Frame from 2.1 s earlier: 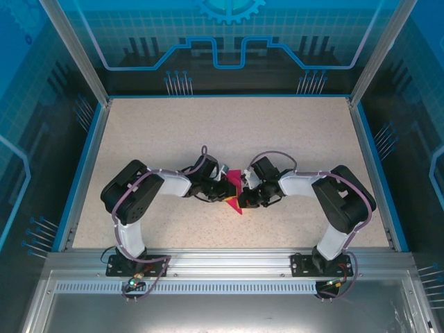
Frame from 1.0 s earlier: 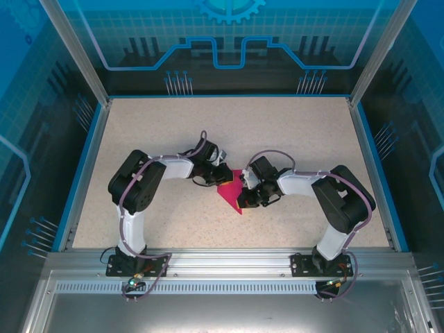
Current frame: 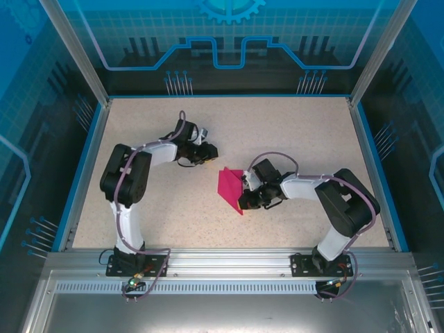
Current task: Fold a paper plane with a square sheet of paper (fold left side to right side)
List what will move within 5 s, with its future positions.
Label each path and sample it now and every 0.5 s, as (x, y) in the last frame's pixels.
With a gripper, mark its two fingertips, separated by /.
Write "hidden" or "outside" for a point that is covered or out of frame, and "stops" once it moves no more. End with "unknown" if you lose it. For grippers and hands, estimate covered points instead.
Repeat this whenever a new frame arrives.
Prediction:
pink folded paper: (232, 187) (232, 188) (233, 188) (235, 184) (238, 160) (240, 156) (240, 160) (244, 163) (248, 172) (244, 187) (242, 194)
robot's left gripper: (214, 158)/(218, 156) (220, 180)/(226, 178) (228, 183)/(234, 181) (237, 176)/(237, 176) (238, 148)/(238, 148) (239, 144)/(239, 144) (237, 148)/(240, 146) (212, 155)/(222, 153) (177, 159)/(192, 159) (173, 162)/(189, 162) (183, 166)/(199, 164)
robot's right gripper: (240, 207)/(240, 207) (245, 186)/(256, 184) (253, 192)/(266, 190) (257, 189)/(271, 190) (258, 176)/(262, 179) (243, 172)/(245, 174) (242, 168)/(242, 169) (249, 172)/(249, 172) (252, 178)/(252, 178) (249, 187)/(249, 187) (238, 207)/(247, 194)

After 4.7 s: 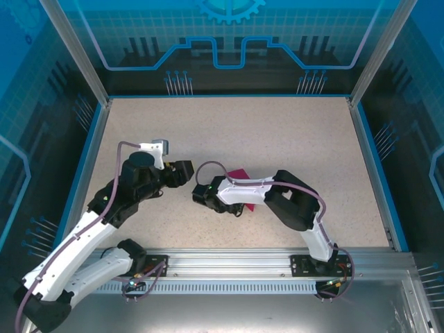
robot's left gripper: (174, 164)/(191, 164) (198, 175)/(212, 171) (223, 190)/(236, 186) (237, 186)/(240, 185) (237, 187)/(237, 187) (235, 188)/(236, 188) (236, 188)/(236, 188) (224, 184)/(231, 186) (232, 205)/(241, 213) (236, 205)/(248, 215) (232, 205)/(241, 213)
robot's right gripper: (244, 200)/(248, 192) (240, 200)/(257, 186) (256, 189)/(276, 185) (258, 189)/(273, 189) (253, 184)/(266, 184) (248, 181)/(254, 181) (248, 182)/(249, 182) (251, 183)/(251, 183) (246, 179)/(246, 179) stops

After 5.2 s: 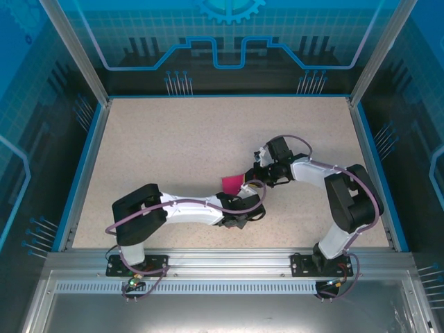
robot's left gripper: (232, 207)/(240, 213) (233, 209)/(238, 212) (239, 210)/(239, 211) (238, 208)/(238, 208) (240, 204)/(241, 204) (241, 203)/(241, 203) (241, 204)/(241, 204) (241, 204)/(241, 204) (241, 204)/(241, 204) (240, 204)/(242, 203) (231, 197)/(235, 195)
robot's right gripper: (244, 182)/(244, 182) (244, 183)/(244, 183) (241, 177)/(247, 179) (257, 174)/(272, 177) (257, 191)/(269, 194) (249, 190)/(259, 193) (246, 191)/(256, 195) (244, 188)/(252, 191) (240, 186)/(247, 188) stops

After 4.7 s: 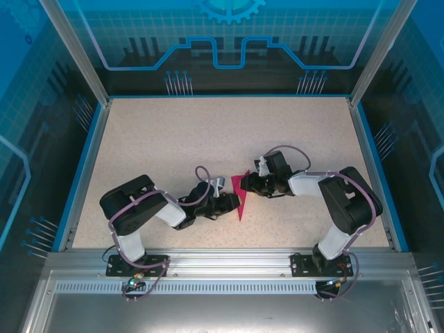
robot's left gripper: (237, 203)/(241, 201) (228, 194)/(233, 191) (232, 193)/(237, 190) (237, 191)/(237, 191) (236, 192)/(237, 192) (237, 192)/(237, 192) (236, 192)/(236, 192) (236, 192)/(236, 192) (236, 192)/(236, 192) (230, 194)/(233, 192) (236, 195)/(239, 193)
robot's right gripper: (240, 187)/(247, 189) (240, 187)/(247, 189) (240, 187)/(247, 189) (240, 187)/(247, 189) (241, 181)/(250, 184) (240, 179)/(249, 182) (237, 178)/(246, 181) stops

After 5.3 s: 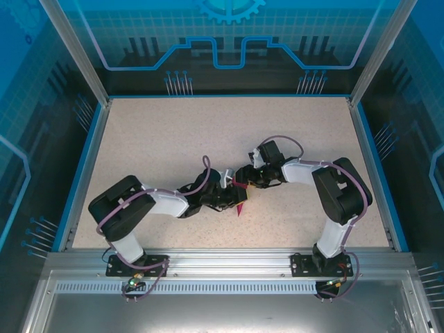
robot's left gripper: (246, 198)/(249, 197) (246, 203)/(248, 202) (243, 207)/(246, 205) (244, 207)/(246, 206) stops
robot's right gripper: (236, 181)/(246, 183) (236, 181)/(246, 183) (236, 181)/(246, 183) (237, 180)/(246, 182) (240, 186)/(245, 187) (237, 192)/(242, 193) (236, 189)/(242, 189) (235, 183)/(241, 184) (237, 171)/(243, 172) (245, 159)/(251, 160) (235, 185)/(241, 186)

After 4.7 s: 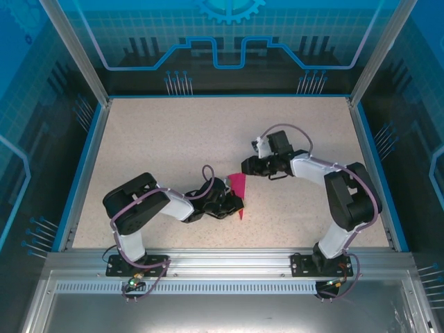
robot's left gripper: (243, 207)/(243, 207) (241, 209)/(242, 208) (245, 209)/(247, 208) (244, 213)/(246, 211) (243, 215)/(245, 214) (244, 216)/(247, 215) (247, 220)/(249, 219) (242, 218)/(245, 217) (243, 211)/(246, 210) (244, 214)/(247, 213) (248, 221)/(251, 221)
robot's right gripper: (241, 170)/(246, 170) (236, 184)/(241, 185) stops

